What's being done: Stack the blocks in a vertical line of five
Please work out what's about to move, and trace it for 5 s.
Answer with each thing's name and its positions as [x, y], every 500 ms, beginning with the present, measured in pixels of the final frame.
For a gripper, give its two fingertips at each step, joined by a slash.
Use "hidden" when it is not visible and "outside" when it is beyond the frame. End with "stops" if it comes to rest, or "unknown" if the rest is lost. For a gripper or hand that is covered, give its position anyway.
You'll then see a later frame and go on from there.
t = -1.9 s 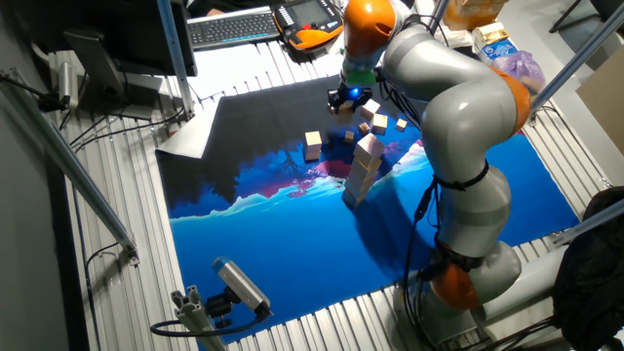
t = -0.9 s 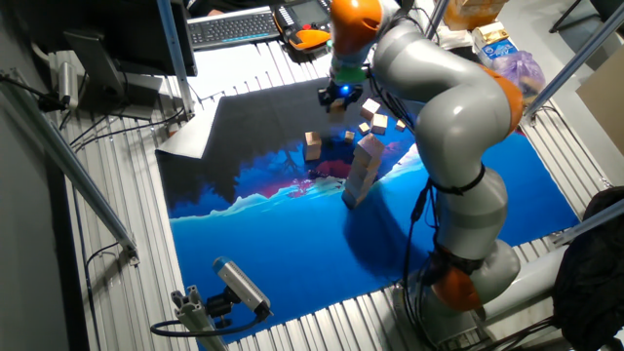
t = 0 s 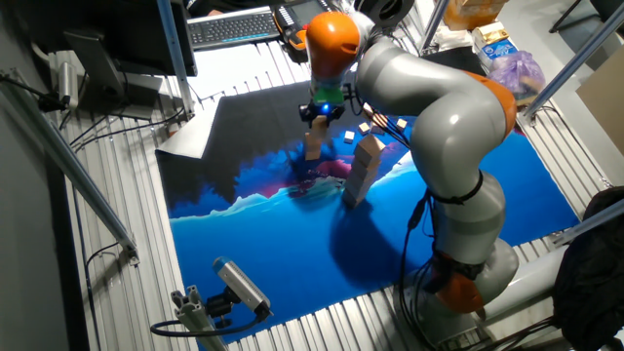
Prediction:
gripper: [312, 124]/[326, 123] [307, 128]/[322, 127] [306, 131]/[320, 130] [307, 132]/[321, 130] [307, 132]/[321, 130] [307, 132]/[321, 130] [304, 132]/[323, 129] [305, 125]/[326, 123] [315, 111]/[335, 110] [328, 103]/[348, 101] [341, 97]/[361, 96]

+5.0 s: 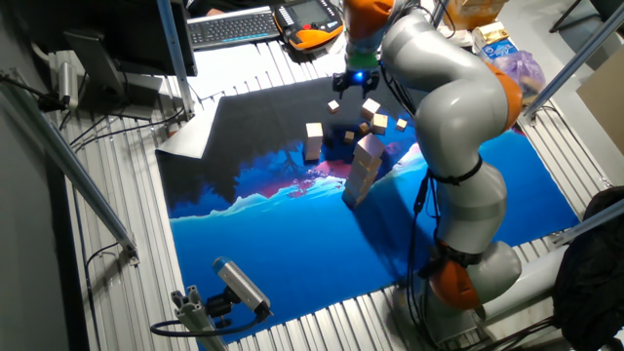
gripper: [341, 97]/[361, 96] [344, 97]/[358, 97] [348, 100]/[368, 100] [362, 107]/[381, 107] [365, 108]/[385, 108] [365, 107]/[385, 108] [369, 110]/[389, 111] [370, 114]/[389, 115] [369, 116]/[388, 117] [368, 119]/[387, 120] [371, 121]/[387, 121]

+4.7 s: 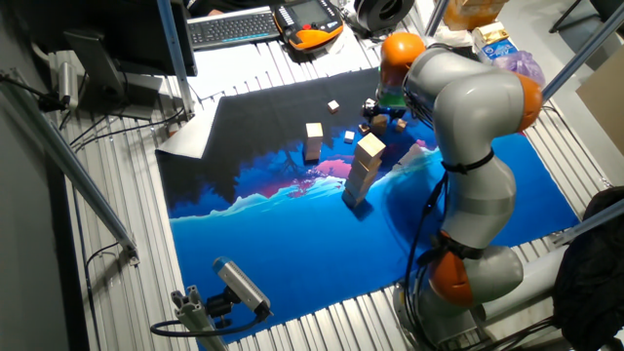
wooden cube block: [379, 124] [380, 122] [379, 119] [376, 113] [373, 109] [373, 110] [366, 105] [354, 104] [347, 109] [346, 109] [341, 109]
gripper: [369, 119]/[387, 121] [372, 121]/[386, 121] [370, 117]/[383, 117] [362, 112]/[375, 113] [365, 106]/[379, 106] [365, 106]/[378, 106] [360, 102]/[374, 102] [349, 99]/[363, 100] [340, 106]/[354, 107] stops

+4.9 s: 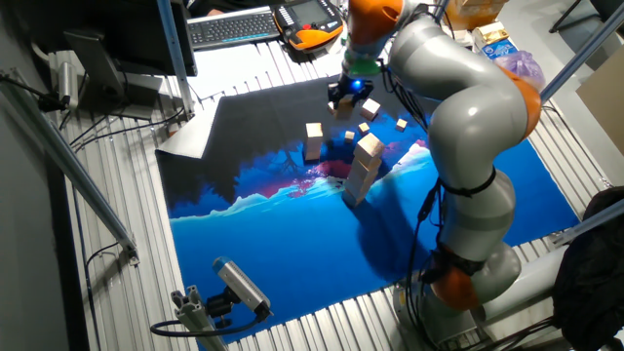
wooden cube block: [343, 108] [332, 113] [320, 118] [317, 121] stops
gripper: [335, 106]/[349, 106] [321, 111]/[336, 111] [311, 116]/[326, 116] [309, 121]/[324, 120] [308, 122]/[323, 122] [308, 122]/[323, 122] [309, 122]/[323, 122] [308, 122]/[323, 121] [305, 121]/[326, 121] [308, 116]/[330, 116] [320, 105]/[337, 104]

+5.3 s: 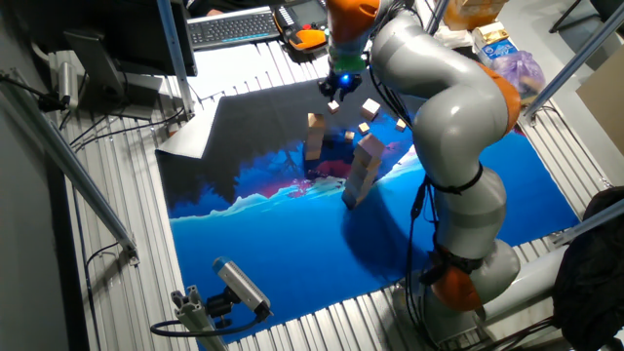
gripper: [330, 100]/[341, 99] [349, 95]/[350, 95] [354, 94]/[354, 94] [354, 94]/[354, 94] [361, 96]/[364, 96] [366, 98]/[373, 97] [369, 97]/[369, 97] [369, 97]/[369, 97] [370, 97]/[377, 98] [367, 97]/[382, 103] [364, 98]/[380, 107]

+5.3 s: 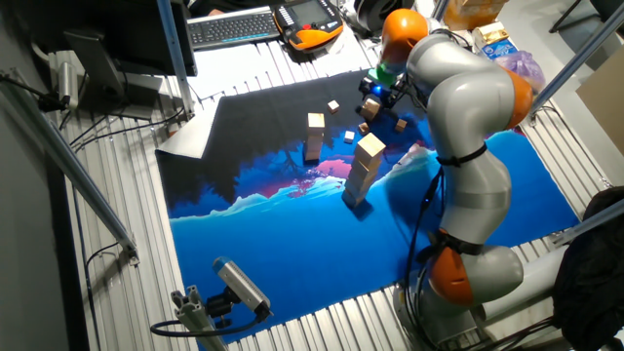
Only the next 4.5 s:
wooden cube block: [370, 109] [370, 109] [370, 109] [370, 108] [370, 106] [369, 103] [369, 101] [370, 98] [365, 93] [353, 92]
gripper: [364, 99]/[379, 109] [362, 100]/[376, 111] [362, 102]/[377, 112] [364, 104]/[375, 110] [361, 102]/[373, 107] [358, 102]/[371, 106] [362, 94]/[376, 97] [363, 94]/[376, 96] [356, 90]/[370, 92] [345, 88]/[359, 90]

